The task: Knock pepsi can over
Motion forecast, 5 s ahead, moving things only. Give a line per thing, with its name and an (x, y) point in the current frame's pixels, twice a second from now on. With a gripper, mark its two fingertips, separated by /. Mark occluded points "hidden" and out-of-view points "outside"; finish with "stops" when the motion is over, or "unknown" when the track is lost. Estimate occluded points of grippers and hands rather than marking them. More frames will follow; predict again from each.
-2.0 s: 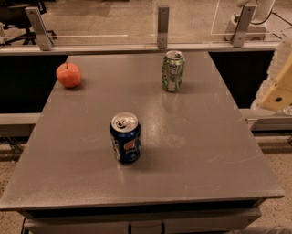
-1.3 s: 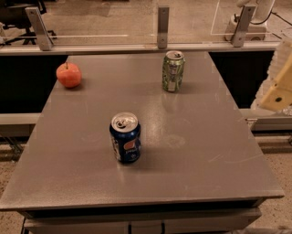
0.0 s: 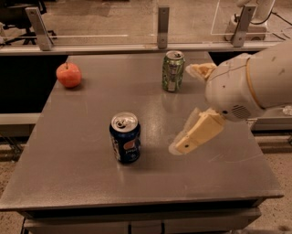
blue pepsi can: (125, 138) (125, 138) (125, 138) (125, 138) (125, 138) (125, 138) (125, 138) (125, 138) (125, 136) (125, 135) (127, 125)
robot gripper: (172, 150)/(187, 69) (158, 150)/(177, 74) (145, 149)/(167, 80) (127, 159)/(147, 84) (119, 168)/(137, 89) (121, 169)/(139, 95) (120, 170)/(139, 99) (115, 166)/(133, 102) (112, 157)/(126, 107) (110, 147)/(120, 112) (112, 135)/(119, 107)

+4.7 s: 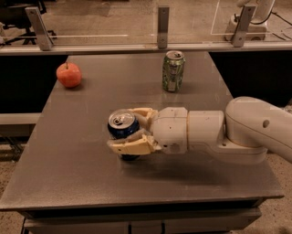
blue pepsi can: (125, 135) (128, 121) (131, 107) (130, 101) (120, 110) (109, 120) (104, 130) (104, 133) stops
robot gripper: (109, 144)/(118, 114) (113, 131)/(120, 103) (117, 118)/(123, 92) (117, 113)/(121, 88) (108, 125)/(113, 99) (100, 137)/(105, 110) (97, 149)/(102, 120) (100, 154)/(104, 124) (103, 151)/(106, 121) (102, 155)/(105, 114) (106, 154)/(111, 89)

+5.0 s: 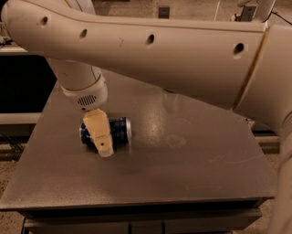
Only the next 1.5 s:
robot gripper: (106, 154)/(111, 89) (119, 142)/(120, 77) (123, 129)/(124, 66) (123, 121)/(125, 59)

